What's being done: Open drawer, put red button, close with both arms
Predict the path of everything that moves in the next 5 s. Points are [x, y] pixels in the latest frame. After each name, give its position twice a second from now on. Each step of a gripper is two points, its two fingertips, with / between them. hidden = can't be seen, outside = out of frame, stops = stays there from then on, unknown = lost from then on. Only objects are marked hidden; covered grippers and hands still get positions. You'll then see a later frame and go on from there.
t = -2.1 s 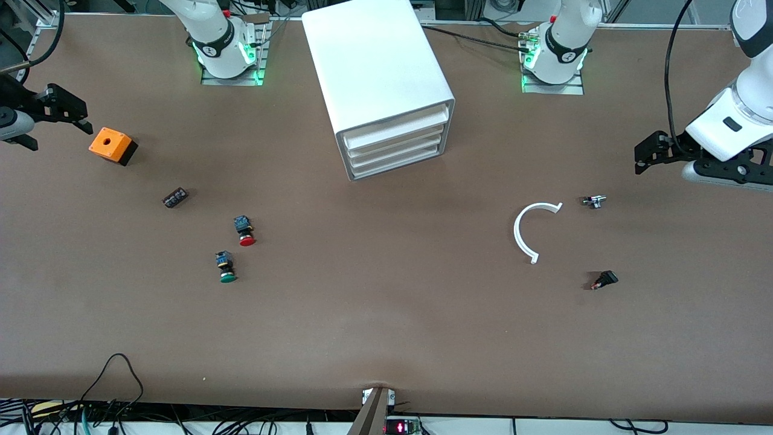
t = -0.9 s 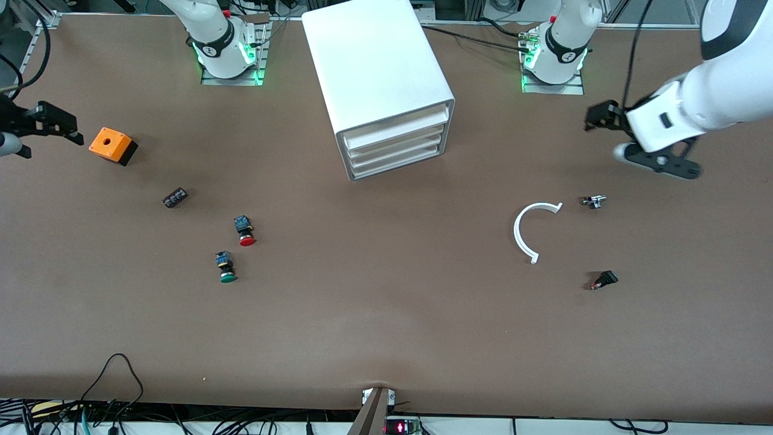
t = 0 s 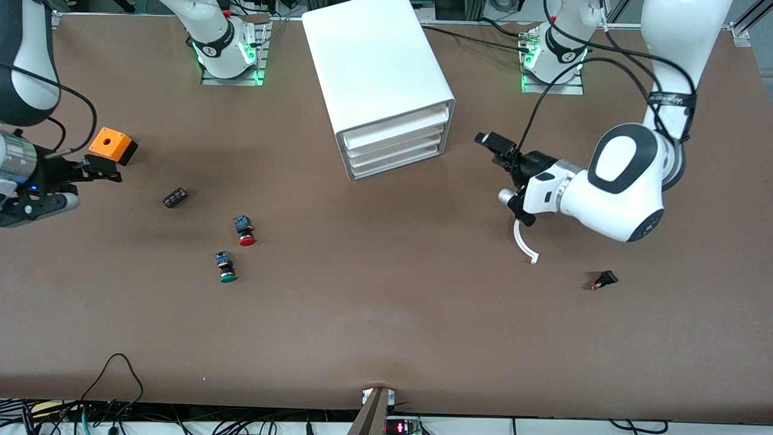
white drawer: [394, 126] [394, 126] [394, 126] [394, 126] [394, 126] [393, 126] [391, 128] [391, 135] [395, 145] [399, 151] [400, 153]
robot's left gripper: [476, 137]/[492, 157] [439, 151]/[451, 172] [429, 150]/[437, 170] [414, 136]/[421, 153] [412, 130]/[417, 143] [412, 130]/[416, 140] [412, 132]/[414, 136] [415, 147]/[417, 151] [419, 162]/[421, 165] [425, 172]/[427, 176] [433, 174]/[440, 193]
robot's right gripper: [78, 190]/[118, 178] [134, 219]/[168, 206] [165, 231]/[197, 217] [200, 246]/[231, 230] [213, 247]/[242, 233] [215, 238]/[244, 224] [222, 231]/[250, 217] [224, 234]/[252, 219] [224, 234]/[252, 220] [226, 231]/[251, 218] [230, 229]/[252, 218]

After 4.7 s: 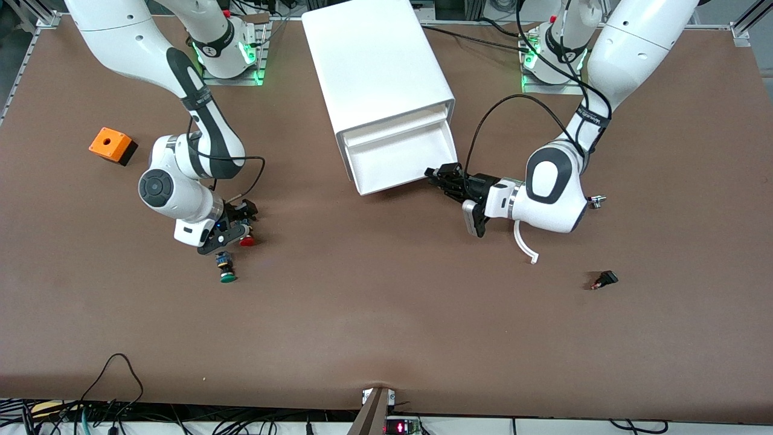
red push button: [244, 231] [246, 231] [247, 231] [243, 238] [237, 243] [262, 233] [318, 208] [365, 185] [391, 174] [396, 173] [402, 167]
robot's left gripper: [425, 172]/[428, 179] [444, 176]/[454, 198] [497, 194]/[518, 218] [569, 212]/[605, 237] [631, 223]/[681, 243] [650, 226]/[701, 238] [648, 206]/[699, 206] [645, 192]/[696, 191] [647, 184]/[696, 183] [640, 177]/[690, 179] [640, 177]/[690, 179]
robot's right gripper: [227, 231]/[251, 218] [234, 229]/[253, 218] [238, 227]/[250, 221] [233, 234]/[245, 227] [219, 241]/[233, 231] [248, 241]/[259, 226] [303, 209]/[308, 192] [357, 195]/[357, 180] [376, 187]/[375, 172] [386, 183]/[384, 169] [392, 178]/[389, 164]

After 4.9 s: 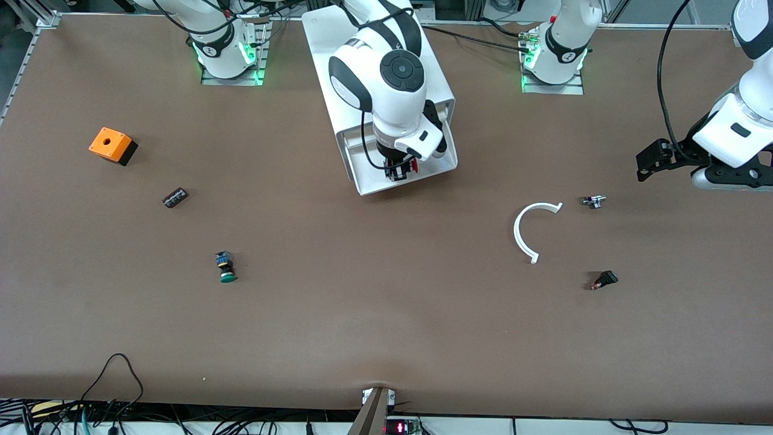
robot's left gripper: [640, 177]/[690, 179] [641, 177]/[690, 179] [640, 178]/[690, 179] [640, 177]/[690, 179] [640, 177]/[690, 179] [640, 177]/[690, 179] [639, 176]/[689, 178] [601, 163]/[646, 161] [518, 190]/[556, 188] [446, 204]/[482, 199] [411, 198]/[445, 193]
robot's right gripper: [392, 178]/[389, 164] [388, 178]/[385, 164] [391, 177]/[387, 162] [393, 184]/[386, 155] [398, 190]/[391, 157] [390, 194]/[385, 158] [357, 189]/[362, 148] [300, 190]/[328, 151] [207, 227]/[249, 200] [146, 222]/[191, 210] [56, 204]/[104, 201]

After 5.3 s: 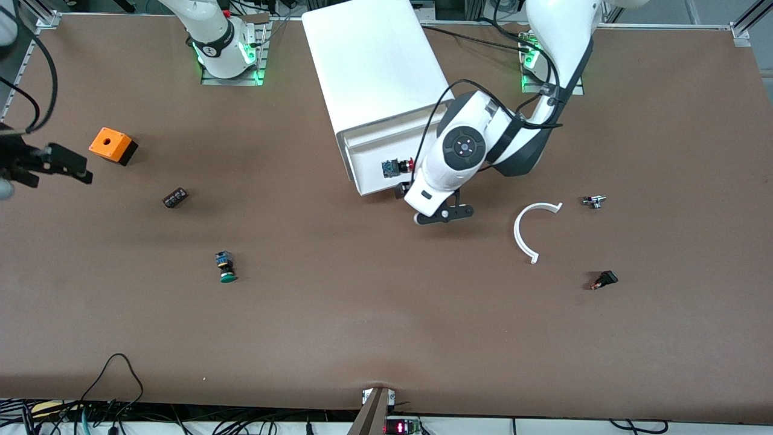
white drawer: [400, 153] [399, 151] [397, 141] [395, 130] stops
robot's left gripper: [405, 195]/[438, 189] [397, 187]/[430, 182] [397, 173]/[431, 169] [391, 161]/[424, 159] [389, 152]/[422, 151] [385, 148]/[418, 146] [396, 166]/[430, 163] [443, 198]/[480, 196] [553, 208]/[599, 216] [622, 181]/[672, 191] [668, 174]/[714, 179]
robot's right gripper: [39, 182]/[89, 179] [17, 160]/[68, 151] [13, 160]/[65, 151] [16, 157]/[67, 147] [23, 163]/[73, 154] [31, 148]/[79, 138] [31, 145]/[80, 135] stops

